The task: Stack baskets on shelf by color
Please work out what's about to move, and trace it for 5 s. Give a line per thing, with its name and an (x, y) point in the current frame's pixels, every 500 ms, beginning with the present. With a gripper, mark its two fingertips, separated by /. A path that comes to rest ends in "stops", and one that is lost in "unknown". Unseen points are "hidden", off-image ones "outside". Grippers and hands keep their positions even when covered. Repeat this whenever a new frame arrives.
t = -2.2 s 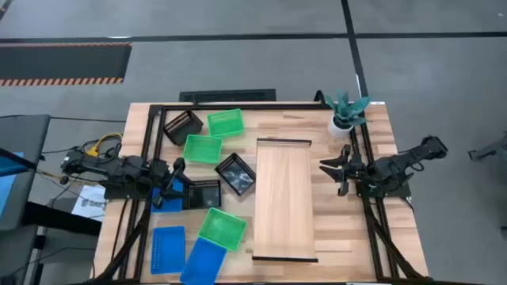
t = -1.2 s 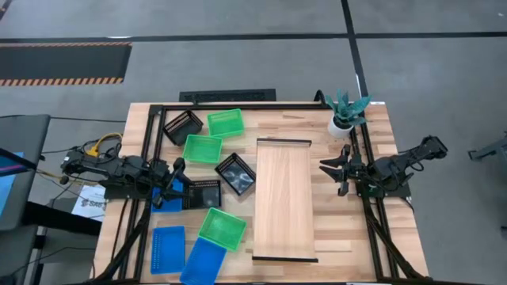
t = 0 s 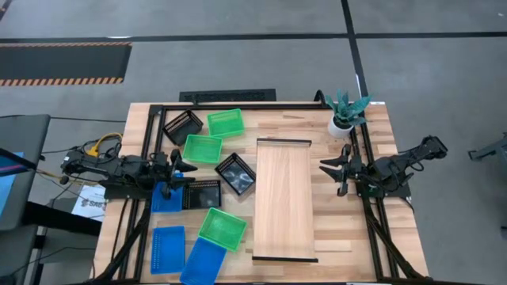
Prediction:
black plastic basket: (183, 127) (183, 127) (183, 127) (183, 127) (183, 127) (183, 127) (183, 127) (183, 127) (183, 124) (184, 118) (185, 112)
robot's left gripper: (198, 170)/(196, 179) (190, 150)/(188, 158) (189, 124)/(196, 129) (183, 97)/(193, 101) (174, 100)/(183, 104) (176, 105)/(184, 110) (180, 106)/(188, 110) (178, 113)/(185, 118) (178, 118)/(182, 120) (178, 116)/(179, 116) (178, 102)/(178, 102)

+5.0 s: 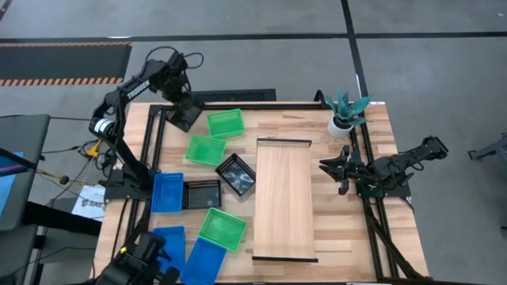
black plastic basket: (185, 112) (210, 119) (231, 128) (244, 140) (257, 153) (266, 161) (268, 160) (271, 160) (272, 160) (279, 159) (284, 158)
robot's left gripper: (178, 102)/(178, 102) (198, 90)/(198, 90) (239, 123)/(239, 123) (252, 140)/(252, 140) (264, 145)/(264, 145) (270, 148)/(270, 148) (270, 139)/(271, 147) (238, 150)/(238, 150) (243, 164)/(243, 164) (256, 165)/(256, 165) (260, 164)/(260, 164)
robot's right gripper: (319, 165)/(320, 160) (319, 166)/(320, 160) (320, 160)/(321, 156) (342, 142)/(344, 136) (346, 139)/(348, 134) (346, 139)/(348, 134) (346, 140)/(347, 134) (346, 140)/(347, 135) (346, 140)/(347, 135) (345, 140)/(347, 135) (327, 160)/(328, 155)

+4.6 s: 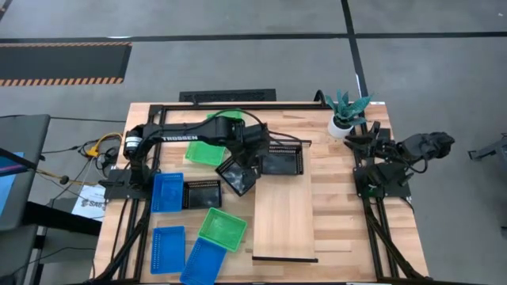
black plastic basket: (281, 159) (284, 158) (286, 158) (286, 157) (286, 156) (287, 154) (286, 152) (277, 148) (278, 152) stops
robot's left gripper: (257, 165)/(257, 165) (260, 164)/(260, 164) (261, 164)/(261, 164) (261, 163)/(261, 163) (262, 157)/(262, 157) (263, 148)/(263, 148) (241, 144)/(241, 144) (226, 148)/(232, 157) (228, 144)/(237, 155) (234, 136)/(244, 148) (220, 143)/(231, 152)
robot's right gripper: (343, 143)/(344, 138) (322, 166)/(322, 160) (306, 188)/(305, 182) (300, 186)/(301, 180) (298, 178)/(299, 172) (298, 178)/(299, 172) (311, 179)/(310, 172) (316, 171)/(316, 164) stops

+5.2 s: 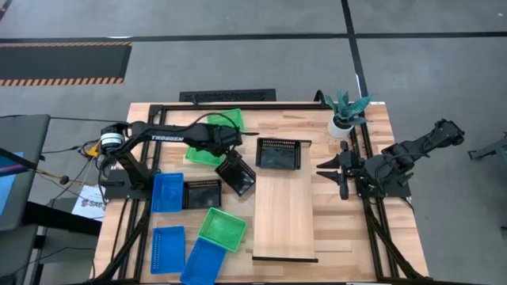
black plastic basket: (236, 174) (236, 174) (236, 174) (236, 174) (236, 170) (226, 150) (224, 133) (257, 132) (282, 149) (280, 149) (281, 153)
robot's left gripper: (220, 147)/(231, 156) (227, 151)/(238, 160) (225, 159)/(233, 166) (225, 163)/(227, 165) (226, 163)/(226, 163) (211, 148)/(211, 148) (202, 125)/(202, 125) (239, 130)/(239, 130) (257, 147)/(257, 147) (258, 150)/(258, 150) (260, 157)/(260, 157)

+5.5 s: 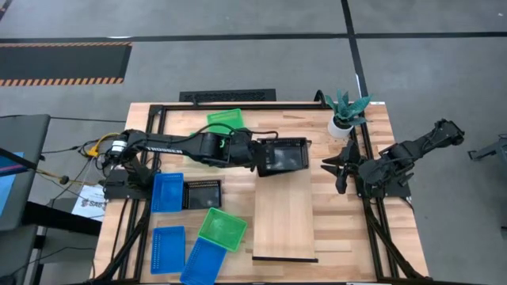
robot's left gripper: (263, 156)/(265, 155) (258, 157)/(265, 158) (240, 163)/(247, 164) (245, 161)/(249, 163) (250, 149)/(254, 151) (254, 146)/(258, 147) (254, 148)/(258, 150) (203, 155)/(208, 159) (199, 179)/(207, 187) (200, 181)/(205, 188) (203, 183)/(203, 183)
robot's right gripper: (321, 166)/(323, 161) (321, 164)/(323, 158) (313, 154)/(316, 148) (301, 157)/(303, 151) (300, 156)/(303, 151) (307, 153)/(310, 148) (308, 157)/(311, 151) (311, 161)/(314, 155) stops

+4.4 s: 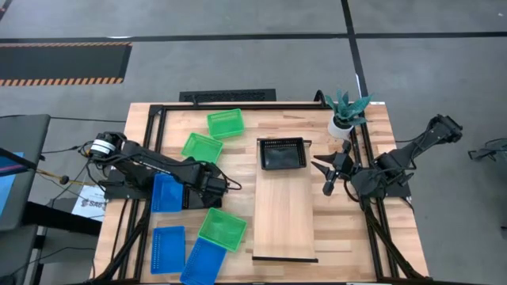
black plastic basket: (201, 195) (209, 194) (212, 185) (230, 162) (249, 144) (274, 147) (280, 145) (281, 147) (282, 152) stops
robot's left gripper: (199, 177)/(205, 186) (202, 184)/(203, 184) (204, 173)/(204, 173) (210, 152)/(210, 152) (243, 129)/(243, 129) (267, 133)/(267, 133) (275, 132)/(275, 132) (278, 133)/(278, 133) (277, 138)/(277, 139) (277, 126)/(279, 133) (273, 165)/(273, 165)
robot's right gripper: (312, 162)/(314, 156) (312, 162)/(314, 156) (312, 162)/(314, 156) (312, 162)/(315, 156) (312, 160)/(315, 154) (317, 150)/(321, 145) stops

